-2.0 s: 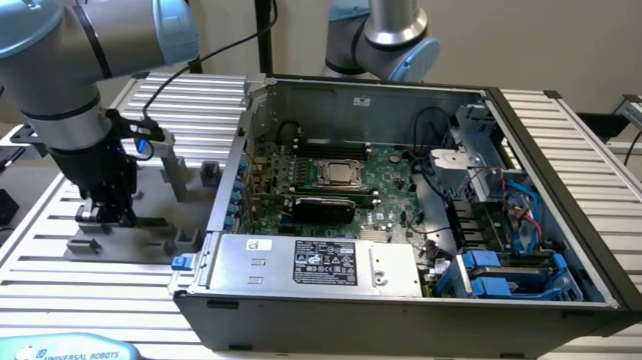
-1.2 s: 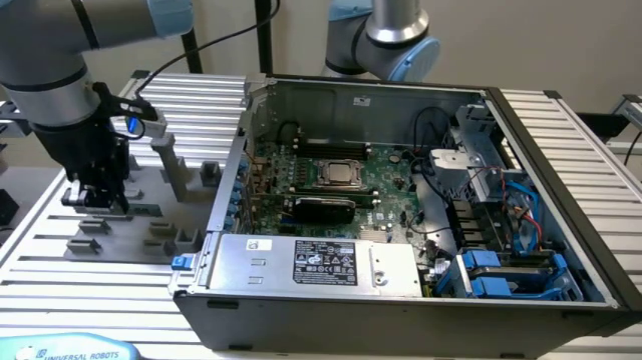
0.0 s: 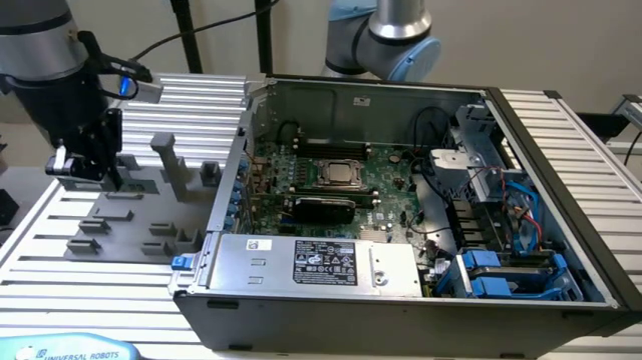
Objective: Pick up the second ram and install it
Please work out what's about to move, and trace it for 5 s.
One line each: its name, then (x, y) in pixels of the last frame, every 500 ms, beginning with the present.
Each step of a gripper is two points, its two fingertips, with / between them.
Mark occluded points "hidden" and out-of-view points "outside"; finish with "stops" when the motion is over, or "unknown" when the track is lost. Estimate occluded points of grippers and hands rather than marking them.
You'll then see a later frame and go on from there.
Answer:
green RAM stick: (108, 185) (110, 173) (118, 162) (129, 149) (140, 136) (155, 122) (170, 110) (190, 106) (210, 104) (232, 105) (253, 108)
gripper: (114, 186)/(113, 188) (117, 175)/(116, 177) (125, 163)/(124, 165) (137, 151)/(136, 153) (150, 138)/(149, 140) (164, 123)/(163, 125) (181, 111)/(180, 113) (200, 106)/(199, 108) (221, 107)/(220, 109) (241, 108)/(241, 109) (262, 110)/(262, 112)

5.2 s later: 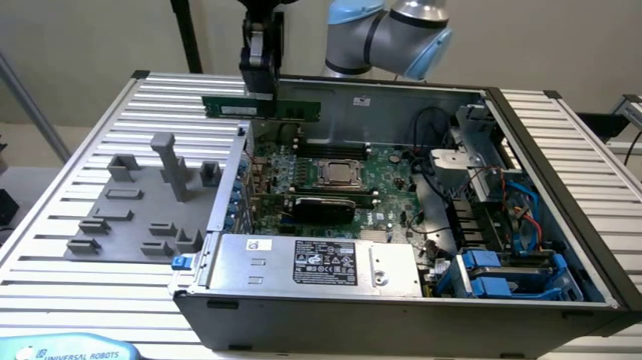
green RAM stick: (262, 109) (282, 111) (301, 114) (317, 115) (328, 115) (332, 114) (335, 114) (337, 115) (338, 117) stops
gripper: (270, 111)/(270, 113) (290, 114)/(290, 116) (308, 116)/(308, 118) (324, 117)/(324, 119) (333, 117)/(333, 119) (338, 116)/(338, 117) (340, 114)/(340, 116) (340, 115)/(341, 117) (341, 119)/(341, 121) stops

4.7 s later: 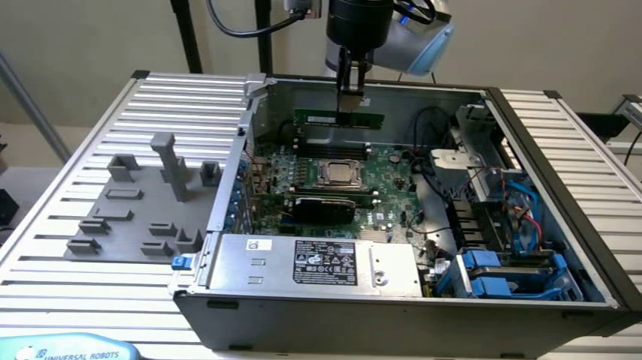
green RAM stick: (339, 119) (339, 122) (338, 124) (338, 127) (337, 134) (337, 141) (337, 146) (337, 152) (337, 159) (337, 165) (337, 170)
gripper: (342, 120)/(342, 122) (342, 120)/(342, 122) (342, 121)/(342, 122) (342, 127)/(342, 128) (341, 135)/(341, 137) (341, 143)/(341, 144) (341, 147)/(341, 149) (341, 158)/(341, 159) (340, 162)/(340, 164) (340, 166)/(340, 168) (339, 170)/(339, 172)

